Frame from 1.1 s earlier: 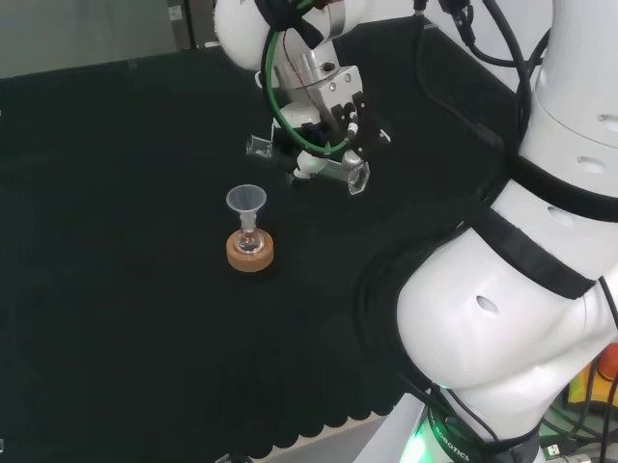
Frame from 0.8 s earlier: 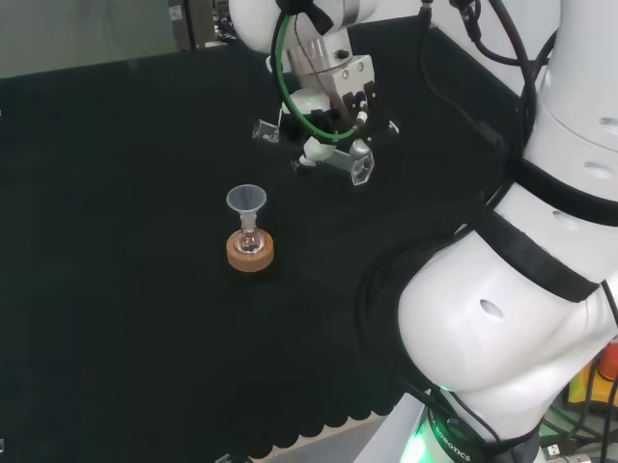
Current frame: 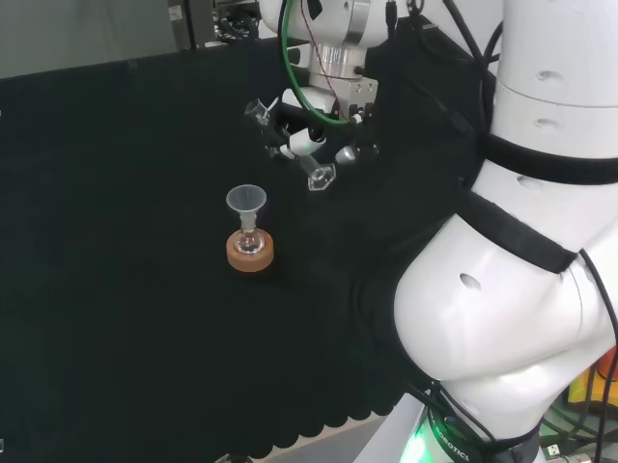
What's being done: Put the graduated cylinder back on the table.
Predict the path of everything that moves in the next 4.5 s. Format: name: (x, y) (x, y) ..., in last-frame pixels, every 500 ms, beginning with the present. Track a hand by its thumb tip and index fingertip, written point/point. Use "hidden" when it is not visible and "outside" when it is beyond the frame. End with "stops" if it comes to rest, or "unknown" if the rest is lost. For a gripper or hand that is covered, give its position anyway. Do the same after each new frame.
clear graduated cylinder: (289, 144) (275, 125) (262, 121) (252, 122) (249, 123) (251, 127) (253, 129) stops
five-fingered robot hand: (271, 152)/(269, 129) (259, 132)/(255, 111) (247, 126)/(244, 107) (238, 126)/(234, 110) (235, 128)/(231, 113) (238, 132)/(234, 116) (240, 134)/(235, 118) (246, 136)/(236, 119) (251, 131)/(241, 102) (252, 117)/(241, 73)

